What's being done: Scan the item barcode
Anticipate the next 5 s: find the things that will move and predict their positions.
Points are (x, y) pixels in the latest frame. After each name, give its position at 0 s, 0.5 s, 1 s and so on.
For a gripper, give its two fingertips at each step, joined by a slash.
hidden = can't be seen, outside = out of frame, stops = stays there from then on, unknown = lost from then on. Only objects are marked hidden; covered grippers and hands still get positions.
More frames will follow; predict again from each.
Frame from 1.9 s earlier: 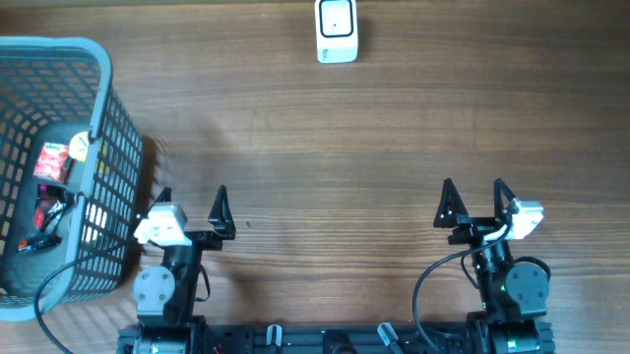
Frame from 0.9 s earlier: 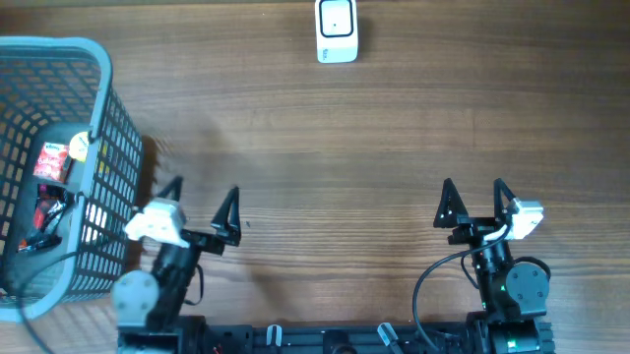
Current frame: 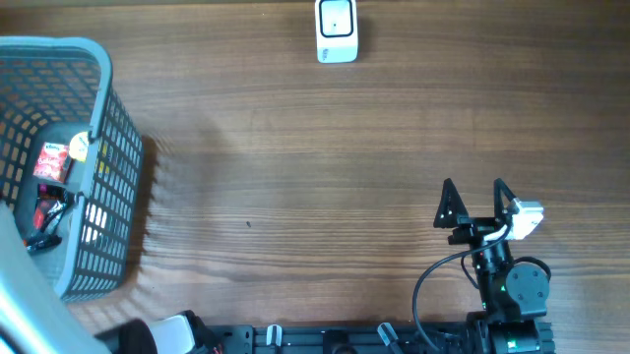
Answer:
yellow bottle: (85, 148) (85, 148) (85, 148) (85, 150) (77, 143) (38, 93) (191, 81) (276, 122) (285, 133) stops
robot's left gripper: outside outside (49, 174)/(73, 129) (82, 169)/(106, 135) (89, 163)/(102, 146) (9, 107)/(22, 83) (158, 63)/(173, 45) (272, 132)/(295, 122) (225, 31)/(284, 18) outside (78, 248)/(86, 199)

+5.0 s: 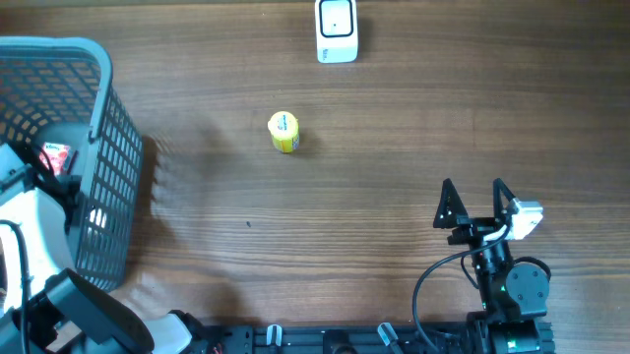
green tin can: hidden hidden hidden hidden (52, 142) (120, 72) (248, 98) (349, 169) (353, 172) stops
robot's left gripper: (78, 248)/(86, 199) (81, 244)/(88, 197) (89, 242)/(94, 208) (90, 233)/(96, 200) (24, 170)/(25, 130) (73, 79)/(75, 45) (283, 88)/(308, 67) (332, 173)/(363, 166) (338, 186)/(355, 152) (334, 194)/(350, 153) (247, 93)/(312, 108)

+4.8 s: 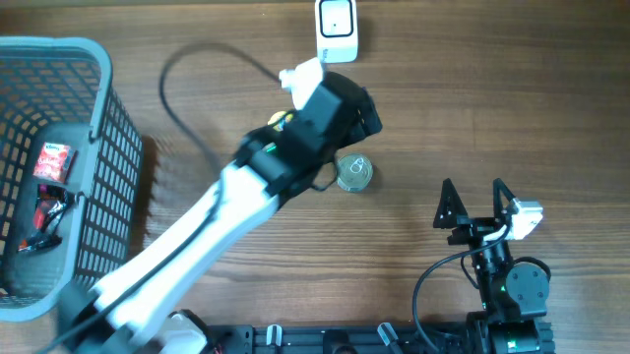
red tissue pack: (53, 162) (53, 162) (53, 162) (53, 162) (53, 162) hidden hidden hidden (184, 111) (254, 174) (282, 199)
robot's left gripper: (319, 122)/(369, 105) outside (24, 195)/(16, 141) (46, 169)/(62, 126) (48, 170)/(66, 128) (44, 178)/(63, 135) (57, 177)/(70, 150) (6, 149)/(18, 112) (175, 137)/(200, 112) (284, 185)/(322, 177) (269, 168)/(313, 162)

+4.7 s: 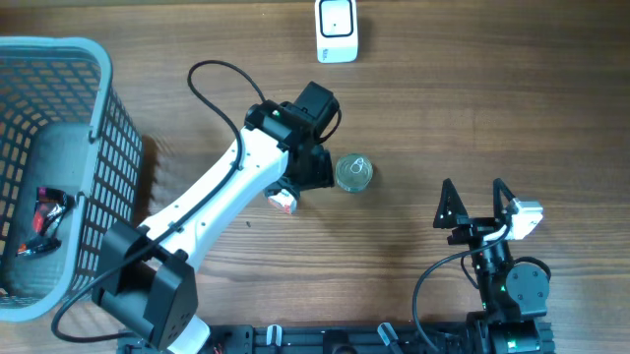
black and red blister package: (45, 221) (45, 221) (45, 221) (45, 221) (45, 221) (45, 221) (45, 221) (45, 221) (43, 218) hidden (44, 120)
robot's left gripper: (284, 188)/(322, 182) (190, 145)/(248, 124) outside outside outside/(58, 199) (8, 234)/(65, 232) (28, 206)/(74, 205) (27, 228)/(64, 224) (37, 226)/(42, 226) (40, 204)/(40, 204) (62, 160)/(62, 160)

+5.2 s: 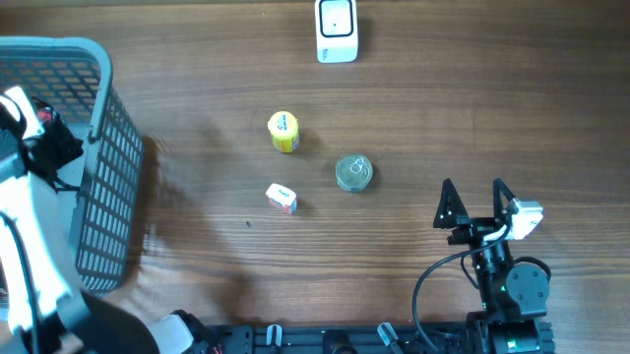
black and red blister package: (44, 120) (38, 120) (188, 86) (295, 88) (306, 93) (300, 40) (295, 5) hidden hidden hidden (295, 34)
robot's left gripper: (57, 143)/(57, 143) (23, 138)/(23, 138) (221, 99)/(221, 99) (298, 110)/(298, 110) (310, 115)/(310, 115) (291, 32)/(291, 32) outside (310, 11)/(310, 11) (308, 27)/(308, 27) (296, 41)/(296, 41) (295, 34)/(295, 34)

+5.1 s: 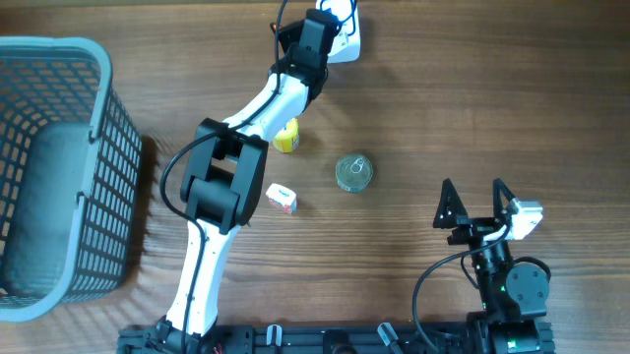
black and red blister package: (295, 34) (286, 26) (298, 27) (291, 26) (299, 27) (300, 24) (328, 16) (406, 62) (428, 110) hidden hidden
robot's left gripper: (295, 30)/(295, 30) (287, 18)/(287, 19) (300, 20)/(300, 20) (290, 20)/(290, 20) (302, 22)/(302, 23) (299, 22)/(299, 22) (310, 3)/(310, 4) (389, 81)/(389, 81) (429, 131)/(430, 131) (440, 150)/(464, 181) outside/(316, 15)
robot's right gripper: (447, 180)/(494, 180) (447, 180)/(494, 180) (447, 180)/(494, 180) (447, 180)/(494, 180) (447, 180)/(494, 180) (447, 180)/(494, 180) (447, 180)/(494, 180) (447, 180)/(494, 180) (475, 209)/(529, 211) (489, 216)/(532, 227) (436, 159)/(470, 190)

